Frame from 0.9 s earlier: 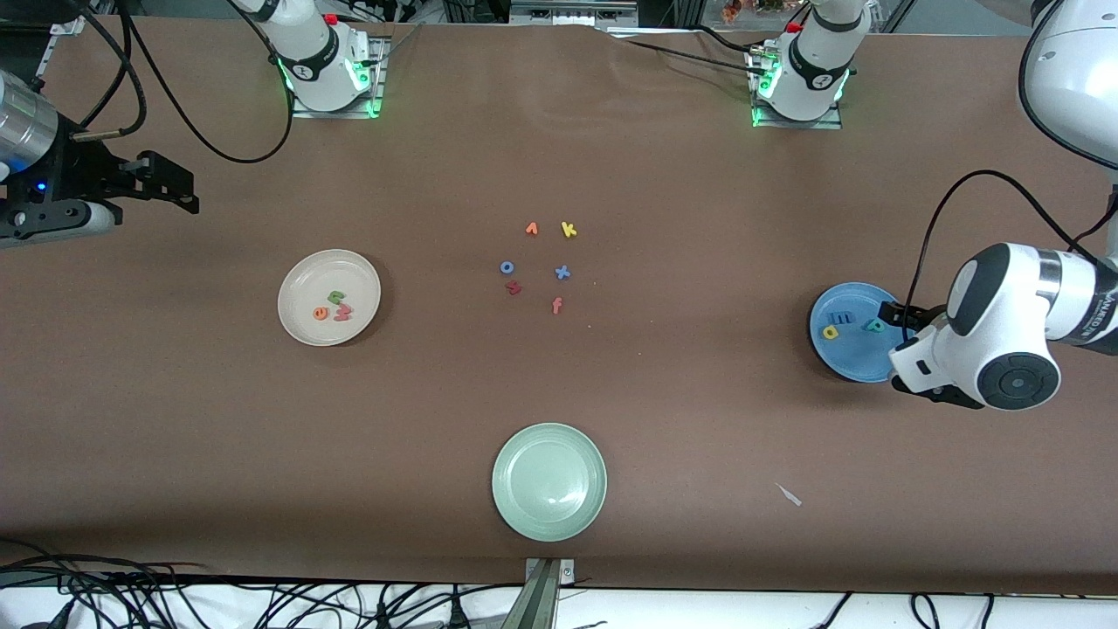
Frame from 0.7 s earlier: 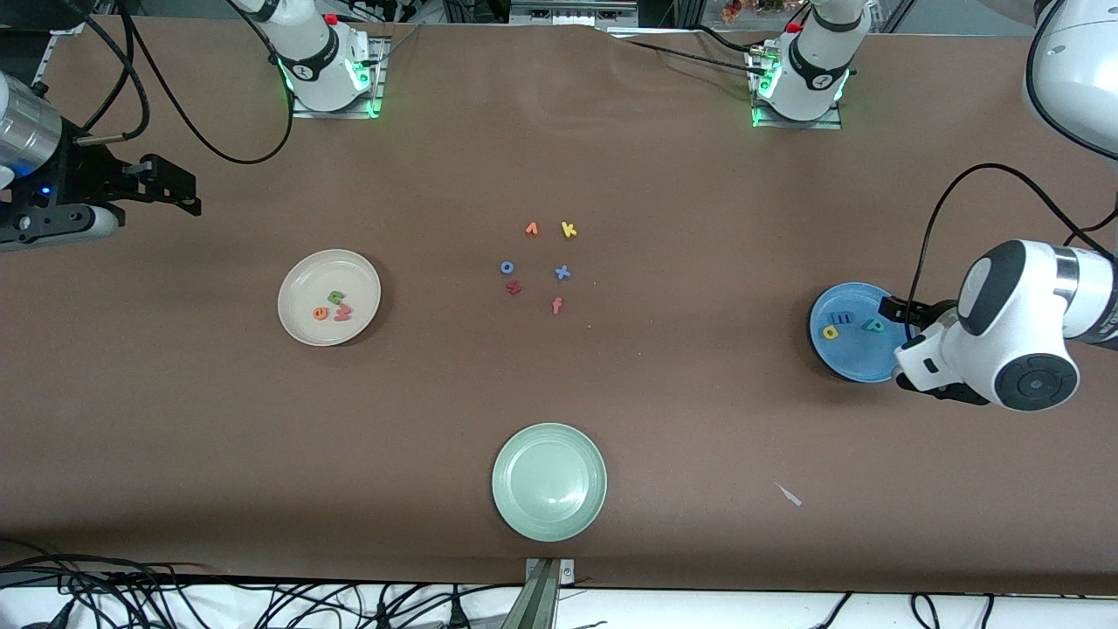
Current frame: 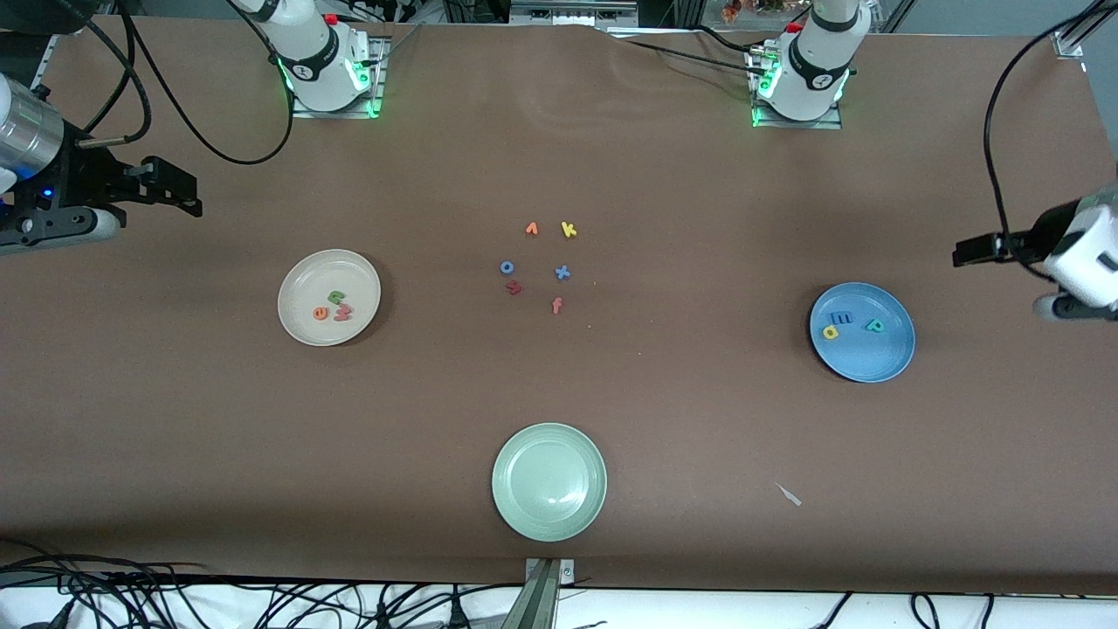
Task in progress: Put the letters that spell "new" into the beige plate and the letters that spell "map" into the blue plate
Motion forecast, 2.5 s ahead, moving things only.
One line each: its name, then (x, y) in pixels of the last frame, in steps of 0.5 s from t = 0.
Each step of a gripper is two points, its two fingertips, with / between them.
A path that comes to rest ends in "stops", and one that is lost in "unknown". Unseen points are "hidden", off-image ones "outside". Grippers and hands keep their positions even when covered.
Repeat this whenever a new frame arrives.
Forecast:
robot's left gripper: (955, 260)/(1021, 257) (977, 202)/(1052, 201) (985, 214)/(1059, 212) stops

